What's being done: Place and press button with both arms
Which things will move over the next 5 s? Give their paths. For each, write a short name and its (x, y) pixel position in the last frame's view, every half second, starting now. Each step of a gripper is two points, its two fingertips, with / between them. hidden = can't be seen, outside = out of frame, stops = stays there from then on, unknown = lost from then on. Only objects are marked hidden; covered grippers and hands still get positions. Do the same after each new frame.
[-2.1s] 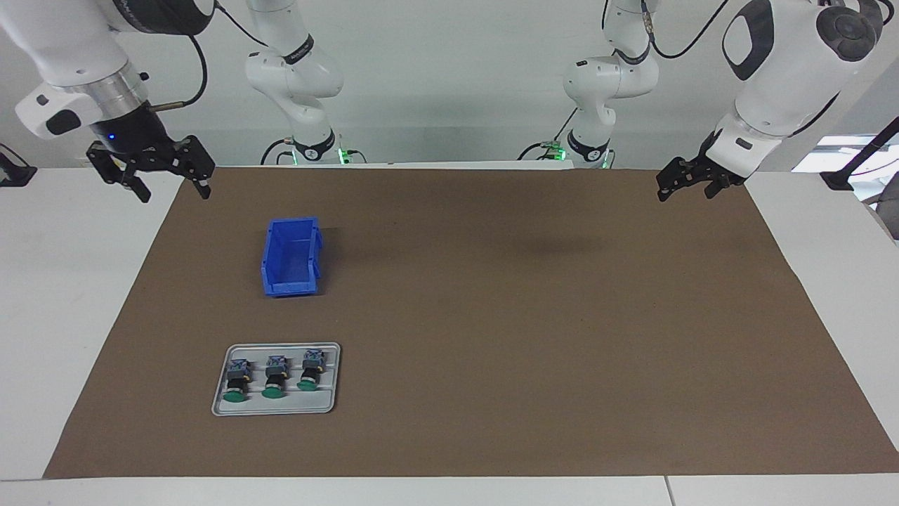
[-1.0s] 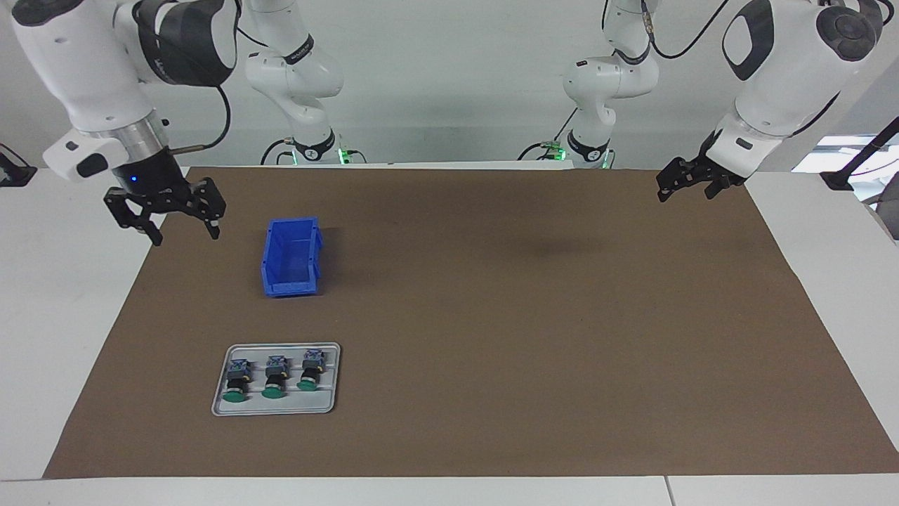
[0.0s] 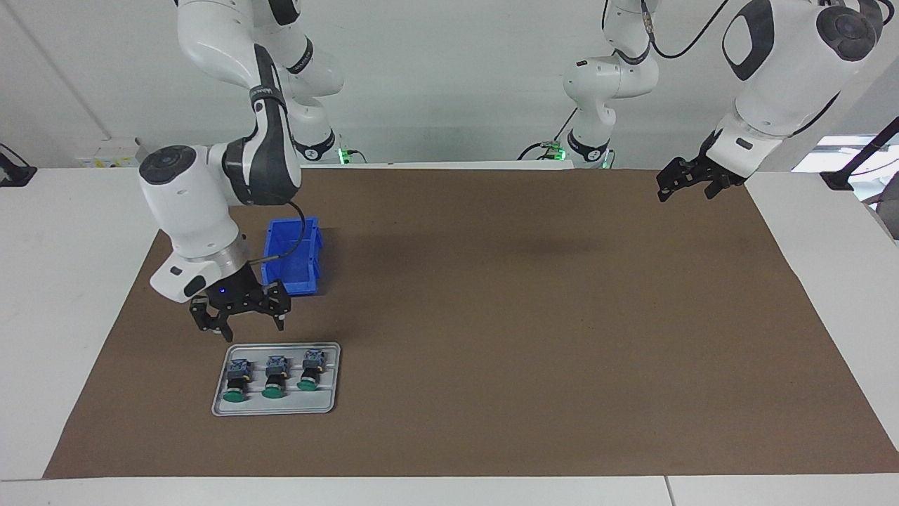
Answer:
green-capped push button: (310, 370) (310, 370) (310, 370) (310, 370) (310, 370) (310, 370) (308, 367) (302, 361) (334, 339) (373, 314) (412, 289)
robot's right gripper: (232, 338)/(279, 328) (263, 363)/(306, 353) (280, 376)/(320, 366) (296, 375)/(335, 365) (293, 373)/(330, 363) (294, 371)/(329, 362) (302, 370)/(321, 365) (296, 363)/(315, 358) (296, 325)/(314, 330) (371, 300)/(380, 314) (412, 282)/(418, 298)

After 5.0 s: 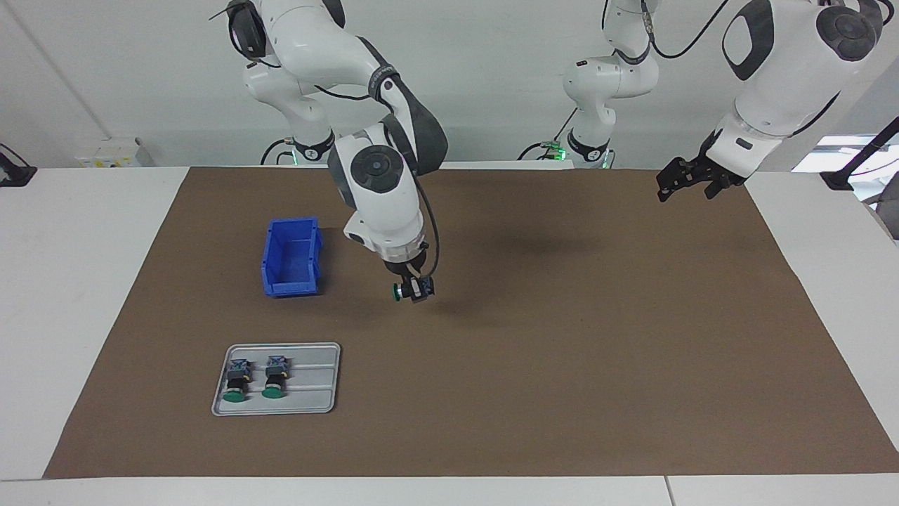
green-capped push button: (412, 290) (437, 290) (449, 297) stops
robot's left gripper: (665, 197)/(709, 193) (665, 197)/(709, 193) (665, 197)/(709, 193) (665, 197)/(709, 193) (665, 197)/(709, 193) (665, 197)/(709, 193) (664, 196)/(708, 191) (638, 214)/(662, 188) (556, 266)/(556, 229) (485, 295)/(481, 260) (461, 305)/(457, 272)
robot's right gripper: (412, 282)/(418, 298) (439, 281)/(444, 297) (448, 294)/(451, 309) (454, 287)/(458, 301) (449, 278)/(457, 307) (410, 267)/(430, 299) (310, 260)/(350, 278) (211, 233)/(259, 245) (180, 202)/(235, 207) (207, 206)/(260, 211) (202, 206)/(253, 214)

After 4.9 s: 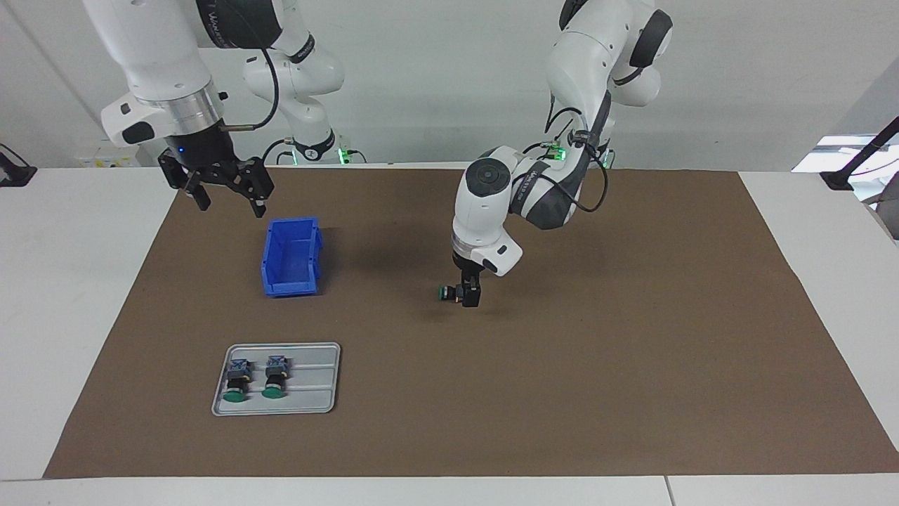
robot's left gripper: (468, 304)/(464, 270) (449, 302)/(447, 269) (448, 305)/(445, 273) (446, 305)/(444, 278) (443, 298)/(442, 284) (448, 300)/(445, 285) (454, 290)/(450, 274) (457, 291)/(453, 274) (456, 287)/(451, 270) (449, 287)/(445, 271) (438, 288)/(433, 272)
robot's right gripper: (208, 207)/(259, 214) (189, 200)/(239, 209) (171, 198)/(224, 204) stops

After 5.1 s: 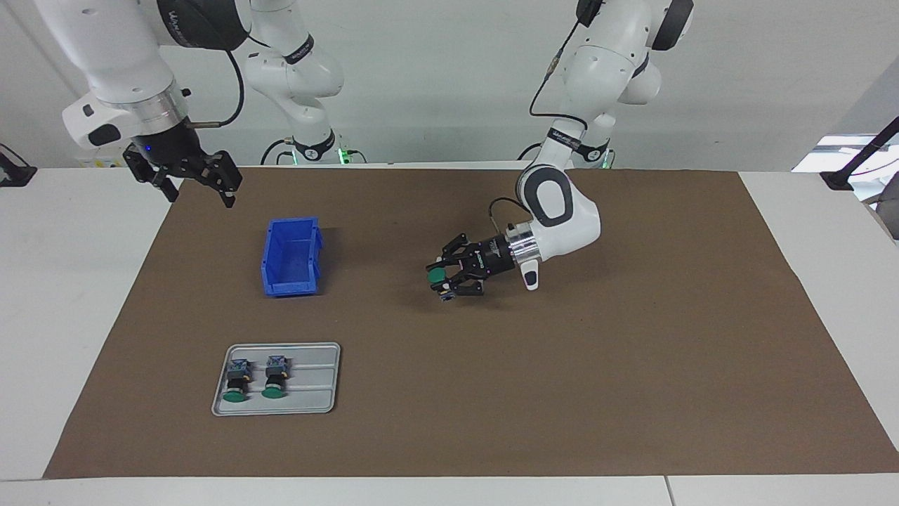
robot's left gripper: (433, 289)/(429, 273) (422, 281)/(418, 265) (421, 282)/(418, 266) (423, 284)/(420, 268) (422, 285)/(419, 269) (424, 288)/(420, 270) (437, 298)/(428, 264) (446, 300)/(436, 266) (455, 282)/(448, 249) (515, 283)/(514, 252) (580, 283)/(587, 255)

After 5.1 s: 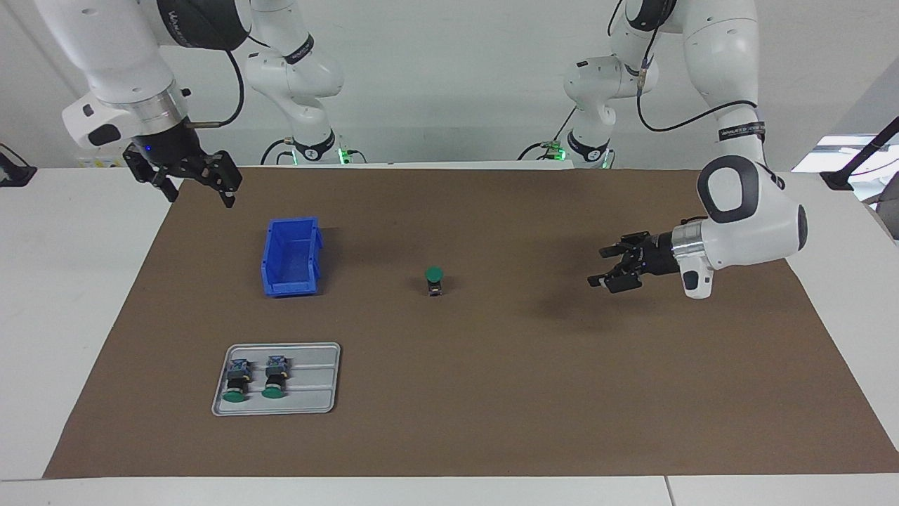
robot's left gripper: (591, 282)/(601, 255) (650, 252)/(669, 229) (672, 221)/(709, 204) (671, 201)/(717, 196) (676, 195)/(722, 193) (675, 191)/(722, 192) (676, 193)/(724, 195) (661, 205)/(705, 205) (571, 210)/(579, 209) (471, 239)/(471, 239) (437, 257)/(437, 257)
robot's right gripper: (176, 198)/(229, 203) (179, 193)/(231, 199) (178, 185)/(230, 189) (185, 185)/(239, 186) stops

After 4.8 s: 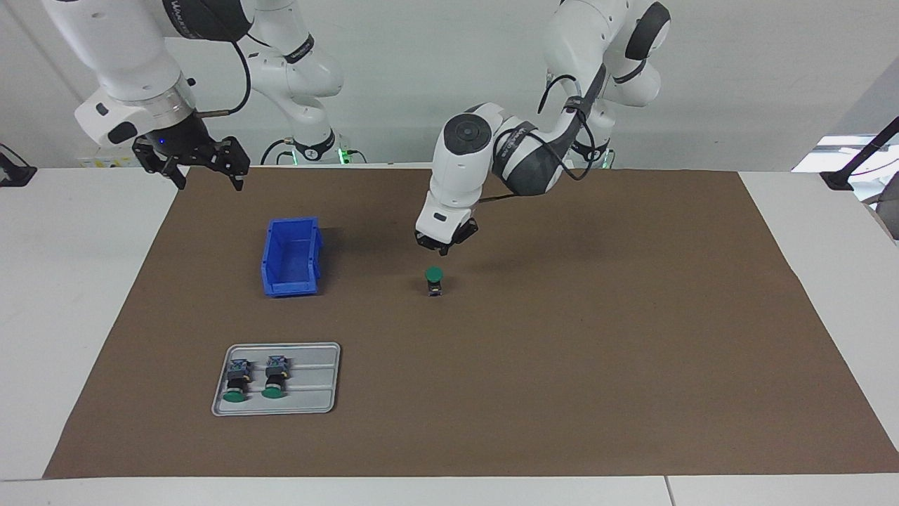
robot's left gripper: (442, 253)/(443, 253) (436, 263)/(437, 263) (435, 268)/(435, 268) (433, 275)/(434, 274) (431, 278)/(431, 278) (431, 278)/(431, 277) (433, 275)/(434, 275) (466, 262)/(479, 257) (532, 249)/(570, 232) (654, 213)/(698, 203) (677, 191)/(722, 187)
robot's right gripper: (185, 185)/(238, 186) (185, 185)/(238, 186) (185, 185)/(238, 186) (185, 185)/(238, 186) (185, 185)/(238, 186) (185, 185)/(238, 186) (185, 185)/(238, 186) (183, 184)/(237, 186) (188, 188)/(242, 184) (239, 213)/(287, 212) (331, 252)/(375, 250)

